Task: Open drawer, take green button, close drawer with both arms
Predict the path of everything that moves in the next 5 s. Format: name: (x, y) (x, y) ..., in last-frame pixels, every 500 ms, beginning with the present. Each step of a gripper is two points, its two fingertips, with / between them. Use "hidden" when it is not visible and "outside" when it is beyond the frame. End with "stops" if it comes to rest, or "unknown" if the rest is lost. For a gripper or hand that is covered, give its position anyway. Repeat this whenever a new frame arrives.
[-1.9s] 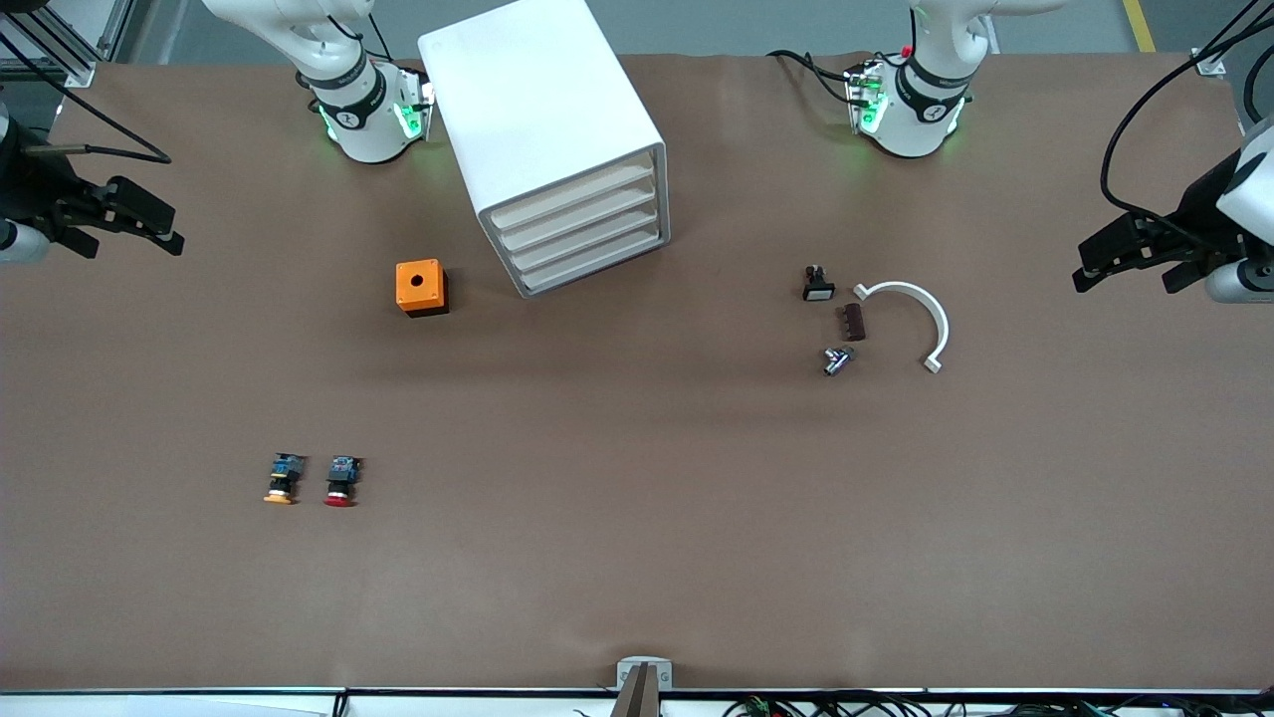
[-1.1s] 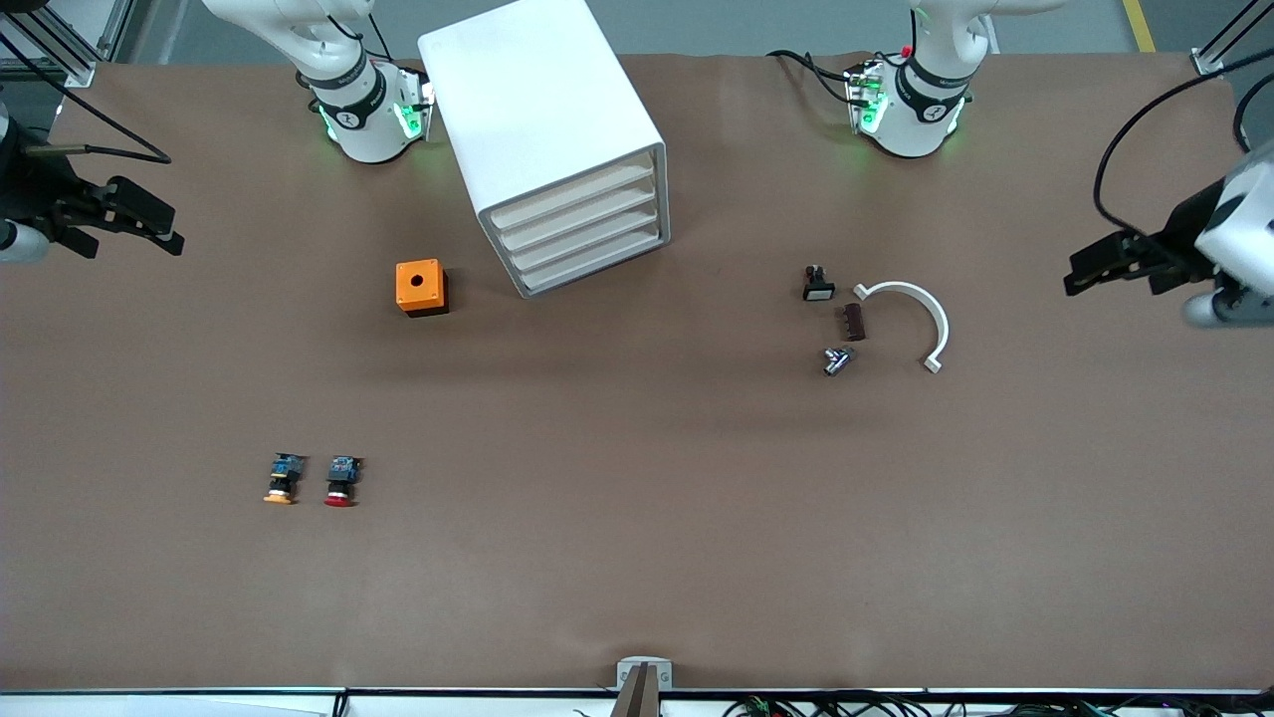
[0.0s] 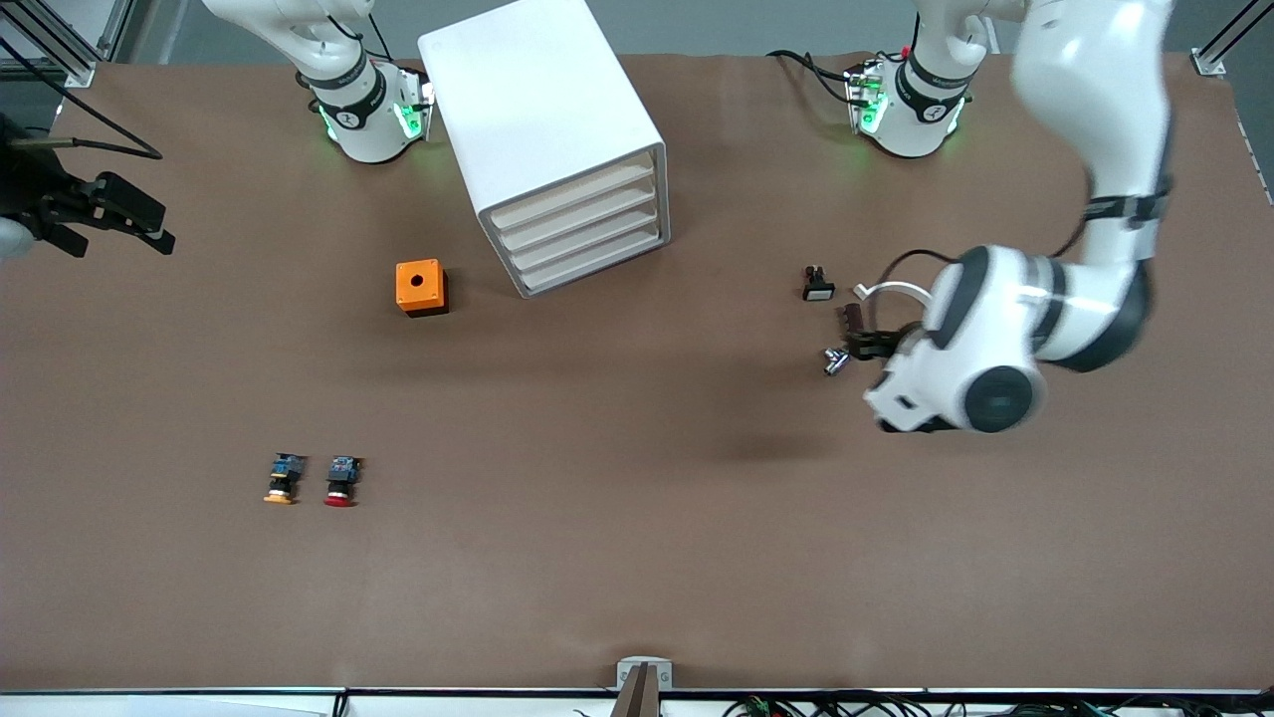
white drawer: (555, 177) (555, 177) (555, 177) (555, 177) (555, 177) (555, 177) (555, 177) (555, 177) (555, 177) (567, 202) (582, 235)
green push button: hidden hidden hidden hidden hidden hidden hidden hidden hidden (605, 233) (617, 258)
robot's left gripper: (856, 334)/(917, 329) (758, 319)/(813, 305) (684, 311)/(729, 277) (650, 329)/(672, 281) (622, 306)/(624, 261) (617, 269)/(614, 239) (615, 239)/(613, 219) (613, 209)/(612, 200) (614, 202)/(614, 199) (626, 225)/(625, 222) (643, 269)/(643, 266)
robot's right gripper: (89, 251)/(170, 248) (128, 285)/(202, 284) (141, 329)/(210, 331) (164, 325)/(229, 338) (242, 310)/(304, 335) (246, 308)/(306, 335) (248, 307)/(308, 334) (248, 307)/(308, 334) (248, 307)/(308, 334) (252, 307)/(311, 334) (354, 296)/(407, 331)

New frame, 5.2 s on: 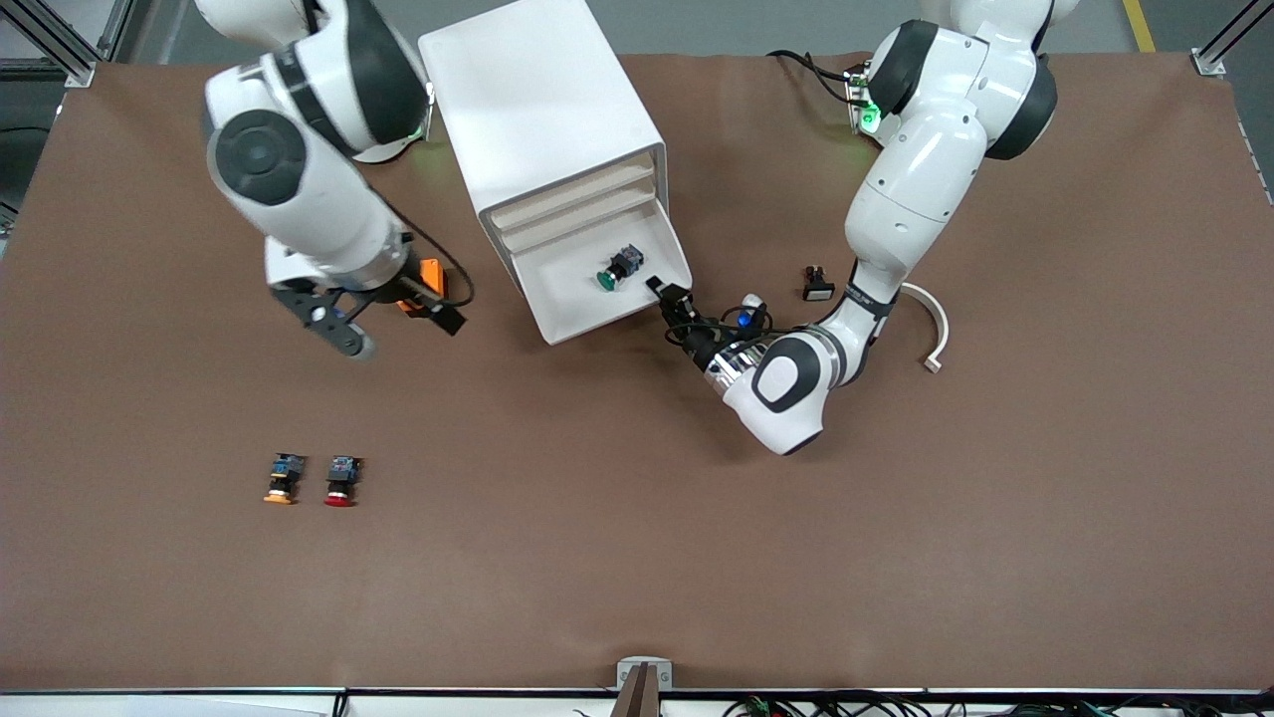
green push button: (621, 267) (629, 281) (629, 283) (629, 283) hidden hidden hidden (436, 428) (404, 459) stops
robot's left gripper: (649, 283)/(648, 279) (658, 299)/(657, 293) (660, 321)/(662, 296) (652, 350)/(672, 304) (673, 376)/(703, 328) (693, 400)/(732, 358) (691, 433)/(735, 398) (670, 416)/(715, 386) (645, 392)/(690, 364) (613, 363)/(659, 339) (588, 333)/(635, 311)
robot's right gripper: (404, 285)/(454, 324) (528, 273)/(570, 313) (591, 268)/(631, 305) (611, 257)/(649, 292) (621, 269)/(646, 293) (627, 275)/(644, 289) (531, 347)/(554, 358) (420, 418)/(444, 424) (397, 450)/(420, 452) (386, 460)/(409, 461) (377, 461)/(419, 464)

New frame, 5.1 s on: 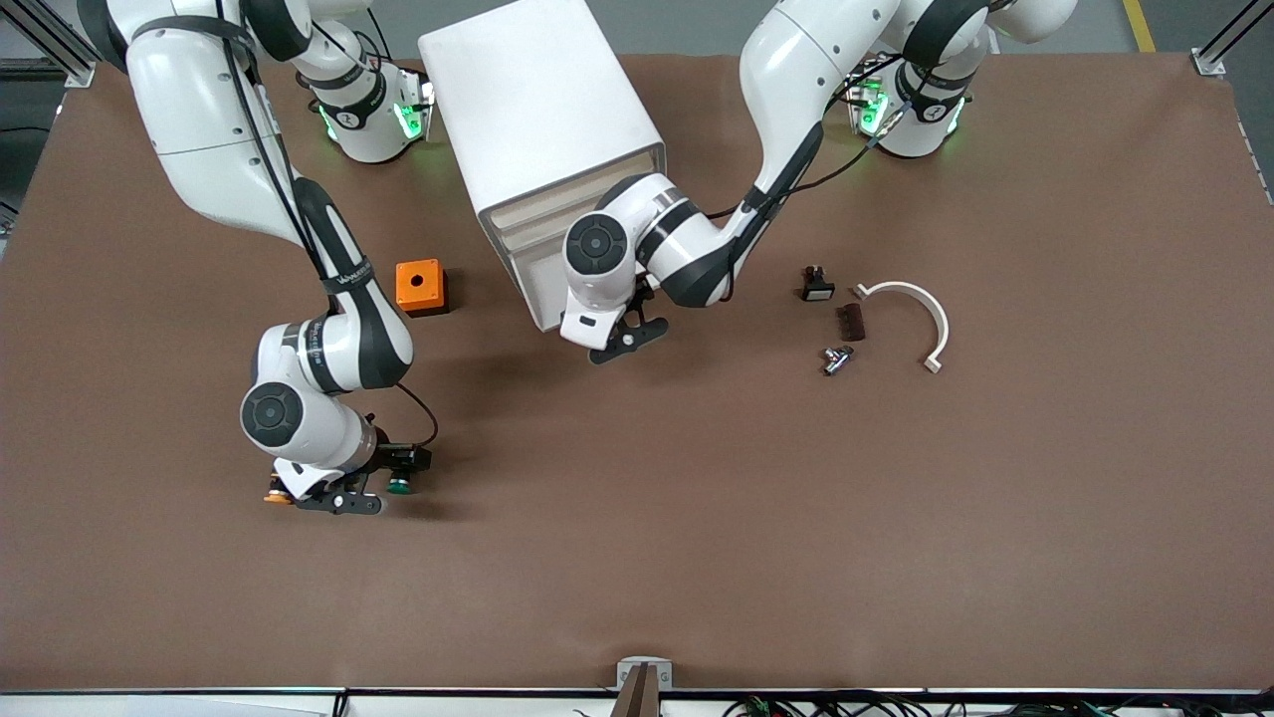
white drawer: (581, 233) (567, 203) (555, 177) stops
robot's left gripper: (585, 328)/(631, 306) (564, 300)/(609, 277) (549, 276)/(593, 252) (549, 274)/(592, 250) (553, 297)/(596, 270) (566, 331)/(617, 301) (721, 323)/(781, 300) (912, 288)/(976, 283) (1009, 291)/(1079, 287) (1044, 296)/(1118, 292) (1058, 295)/(1135, 291)
robot's right gripper: (372, 461)/(419, 464) (329, 437)/(385, 439) (219, 379)/(282, 380) (165, 315)/(235, 316) (140, 301)/(211, 303) (126, 304)/(199, 307) (104, 285)/(179, 288) (103, 274)/(178, 277) (97, 272)/(172, 276) (90, 253)/(168, 256) (110, 242)/(187, 244)

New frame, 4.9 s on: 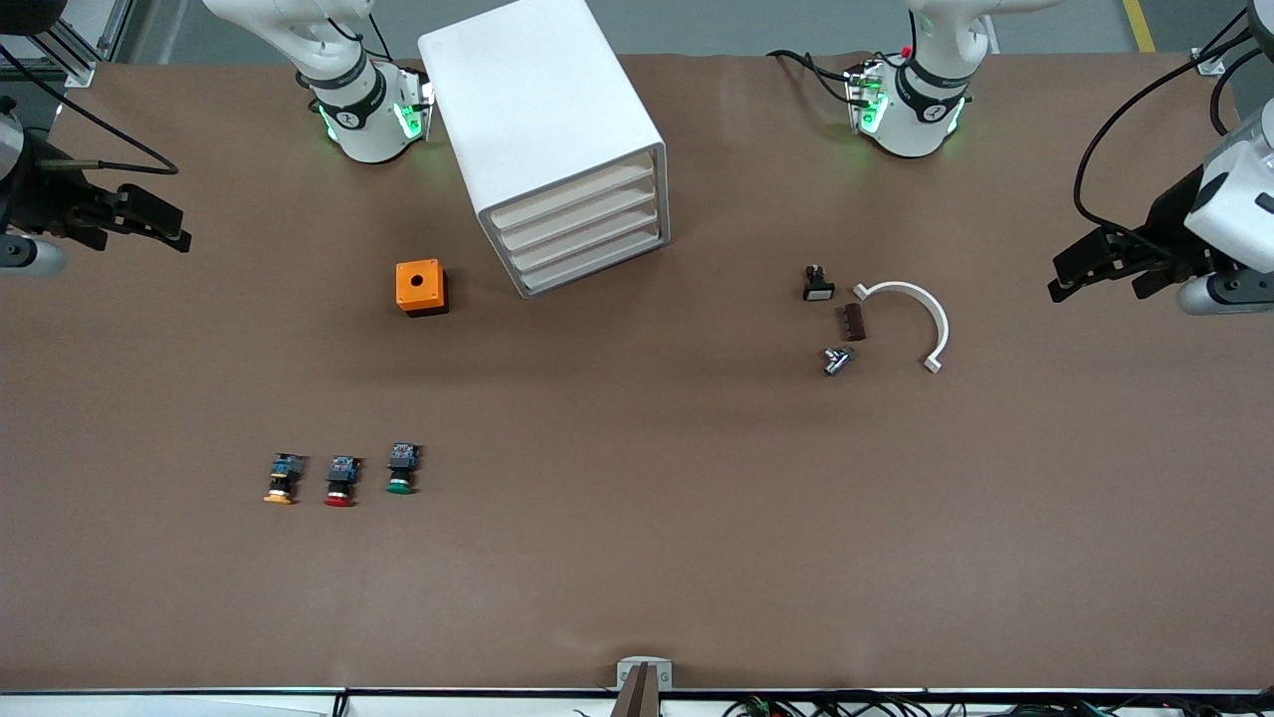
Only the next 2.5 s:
robot's left gripper: (1055, 295)/(1132, 292) (1057, 295)/(1137, 291) (1062, 294)/(1142, 291) (1088, 296)/(1169, 290) (1089, 296)/(1172, 294) (1099, 290)/(1183, 289)

